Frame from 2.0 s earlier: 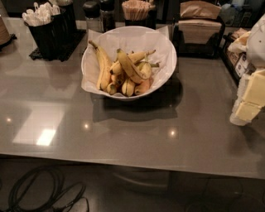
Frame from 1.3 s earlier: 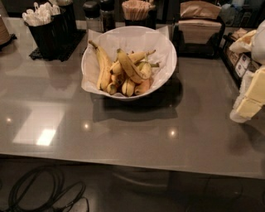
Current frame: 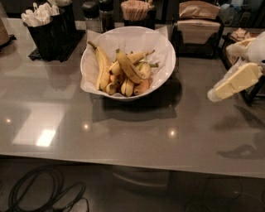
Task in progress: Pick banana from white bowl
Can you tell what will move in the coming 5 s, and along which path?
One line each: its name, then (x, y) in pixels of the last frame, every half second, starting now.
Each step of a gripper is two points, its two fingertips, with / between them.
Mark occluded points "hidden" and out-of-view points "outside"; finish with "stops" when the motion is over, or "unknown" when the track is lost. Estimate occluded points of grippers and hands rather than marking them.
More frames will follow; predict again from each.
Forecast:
cream robot gripper: (212, 96)/(227, 49) (188, 87)/(206, 40) (171, 85)/(191, 41) (157, 86)/(180, 46) (154, 85)/(179, 46) (151, 86)/(174, 52) (148, 87)/(169, 57) (137, 84)/(156, 59) (132, 77)/(149, 53) (133, 77)/(147, 57) (130, 81)/(144, 63)

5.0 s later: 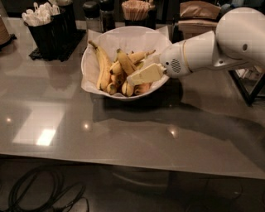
yellow spotted banana: (130, 68) (131, 66) (131, 65) (134, 63) (141, 59) (148, 55) (155, 51) (161, 42) (174, 50) (184, 58) (190, 66)
cream robot gripper: (130, 81)/(144, 63) (129, 81)/(142, 65) (130, 79)/(141, 66) (132, 76)/(141, 65) (136, 74)/(144, 62) (143, 68)/(150, 58) (150, 63)/(155, 54) (155, 54)/(162, 46) (170, 58)/(175, 52) (181, 63)/(186, 58) (188, 70)/(192, 66)

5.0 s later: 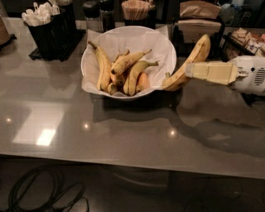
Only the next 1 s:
yellow spotted banana: (190, 66) (182, 64) (179, 62)
cream robot gripper: (188, 70)/(192, 66) (180, 68)/(184, 64) (177, 67)/(182, 62)

